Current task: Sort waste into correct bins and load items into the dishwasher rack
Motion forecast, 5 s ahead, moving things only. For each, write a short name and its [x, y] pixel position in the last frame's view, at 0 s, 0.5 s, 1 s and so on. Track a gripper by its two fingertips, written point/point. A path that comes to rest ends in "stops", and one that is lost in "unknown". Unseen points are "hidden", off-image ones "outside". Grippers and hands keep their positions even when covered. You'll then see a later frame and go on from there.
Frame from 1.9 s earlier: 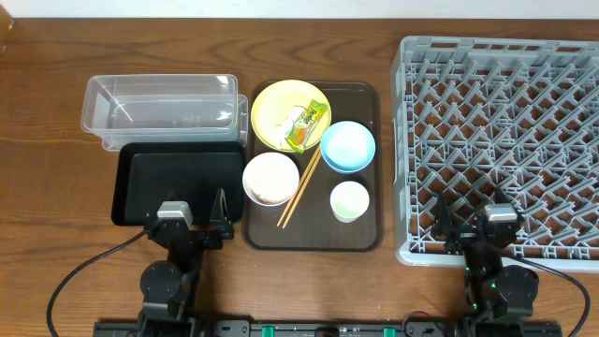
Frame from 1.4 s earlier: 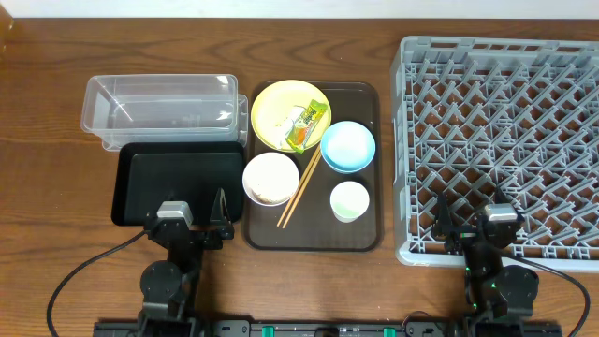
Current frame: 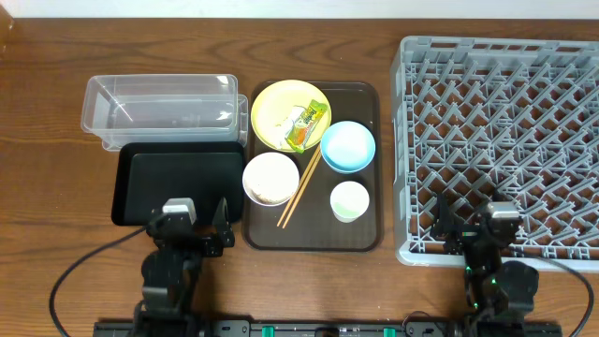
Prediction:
green and yellow snack wrapper: [306, 125] [306, 125] [306, 125] [306, 125] [308, 125] [305, 121] [282, 98] [247, 96] [208, 103] hidden hidden
crumpled white tissue: [288, 125] [288, 125] [288, 125] [288, 125] hidden [291, 115] [268, 89] hidden hidden hidden hidden
left gripper: [156, 203]/[223, 198] [195, 167]/[237, 176] [234, 130]/[252, 154] [272, 103]/[270, 138] [301, 113]/[297, 142] [295, 121]/[297, 135] [273, 102]/[273, 116] [236, 96]/[240, 109] [195, 94]/[204, 107] [234, 105]/[238, 142] [263, 144]/[272, 167]
right gripper: [440, 195]/[497, 190] [441, 198]/[482, 177] [443, 201]/[467, 163] [444, 203]/[455, 153] stops

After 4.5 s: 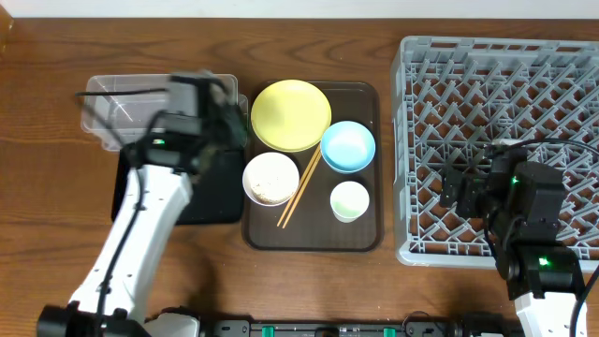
pale pink bowl: [271, 179] [272, 180] [274, 181] [272, 182] [219, 179] [214, 175] [208, 172] [203, 172] [202, 171] [216, 173] [251, 176]
white rice: [271, 186] hidden hidden hidden [215, 190] [208, 194] [201, 198] stops
left gripper: [234, 105]/[238, 142] [263, 144]/[272, 167] [292, 182]/[307, 191] [290, 188]/[302, 192] [244, 166]/[249, 173] [219, 158]/[219, 166] [202, 154]/[197, 162] [195, 151]/[190, 159] [193, 150]/[188, 159] [214, 156]/[211, 164] [268, 168]/[269, 176]

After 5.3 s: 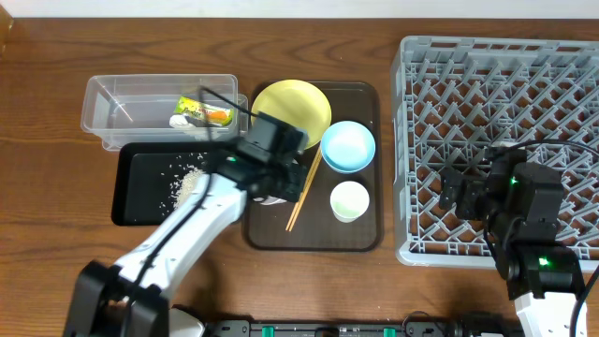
white cup: [349, 201] [349, 201] [349, 201] [336, 175] [320, 143] [304, 110] [322, 124] [340, 137] [358, 151] [360, 149] [370, 148]
left gripper: [293, 185]/[296, 194] [308, 179]/[305, 197] [323, 172]/[314, 200] [316, 154]/[308, 178] [303, 134]/[296, 150] [290, 113]/[285, 123] [305, 124]/[300, 134] [319, 134]/[315, 146] [334, 144]/[329, 157] [337, 143]/[333, 157] [332, 141]/[327, 156]
right gripper: [444, 205]/[455, 154] [444, 205]/[455, 154] [444, 205]/[455, 154] [437, 203]/[443, 157] [428, 200]/[427, 160] [419, 198]/[412, 163] [399, 190]/[397, 152] [378, 183]/[383, 142] [358, 175]/[368, 131] [358, 172]/[370, 133] [368, 169]/[382, 135]

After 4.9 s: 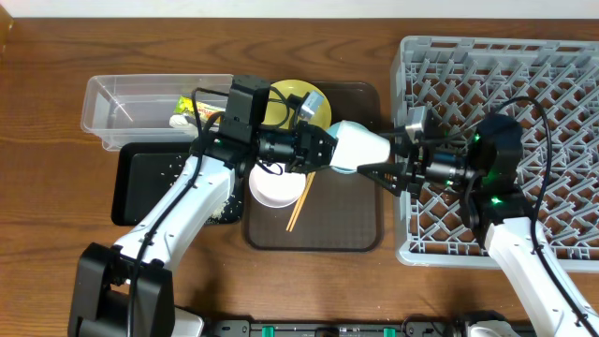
white cup: [360, 147] [409, 151] [458, 155] [495, 187] [512, 197] [520, 200] [514, 202] [512, 207] [514, 207] [516, 206] hidden
light blue bowl: [348, 147] [348, 147] [348, 147] [348, 147] [348, 147] [348, 147] [348, 147] [348, 147] [348, 147] [348, 147] [354, 133]
left gripper: [338, 140]/[333, 154] [306, 142]/[302, 161] [274, 144]/[270, 167] [259, 145]/[256, 170] [259, 145]/[256, 170] [259, 145]/[256, 170] [260, 145]/[256, 170] [261, 146]/[257, 171] [243, 158]/[242, 181] [211, 165]/[215, 183] [198, 164]/[204, 180]
right gripper: [358, 168]/[373, 134] [405, 170]/[418, 140] [451, 172]/[464, 147] [486, 196]/[492, 168] [500, 202]/[507, 176] [507, 203]/[513, 177] [496, 201]/[504, 174] [486, 192]/[495, 162] [439, 159]/[439, 127] [377, 149]/[368, 122] [364, 141]/[354, 119]

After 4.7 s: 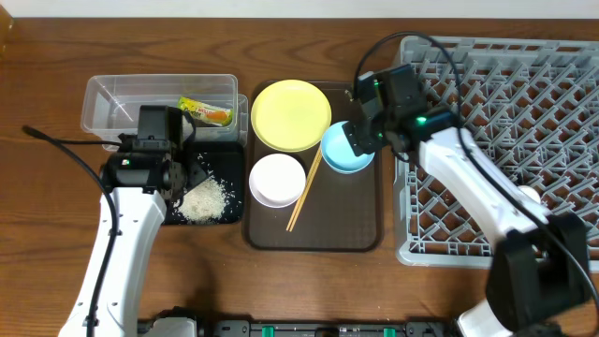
light blue bowl: [348, 147] [359, 124] [369, 101] [386, 84] [413, 76] [440, 68] [454, 63] [439, 77] [426, 91] [422, 96] [422, 96]
right gripper: [357, 154]/[345, 128] [369, 132]/[360, 112] [381, 111]/[376, 97] [399, 95]/[395, 83] [425, 87]/[421, 74] [451, 80]/[447, 64] [466, 76]/[461, 59] [451, 89]/[439, 68] [399, 125]/[385, 99] [335, 168]/[323, 143] [305, 188]/[296, 169]

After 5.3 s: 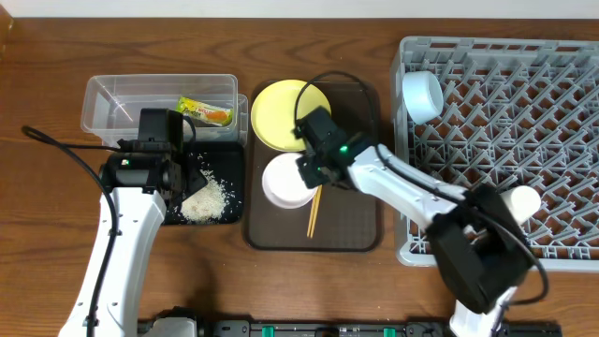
pale pink bowl: [290, 181] [391, 102] [471, 61] [500, 69] [514, 72] [504, 73] [484, 95] stops
right gripper: [308, 183]/[301, 168] [404, 114]/[400, 102] [476, 76]/[475, 64] [507, 78]/[511, 64] [520, 78]/[530, 63] [507, 80]/[517, 65] [486, 98]/[495, 82] [424, 124]/[416, 95] [344, 173]/[333, 148] [329, 195]/[313, 189] [331, 197]/[315, 196]

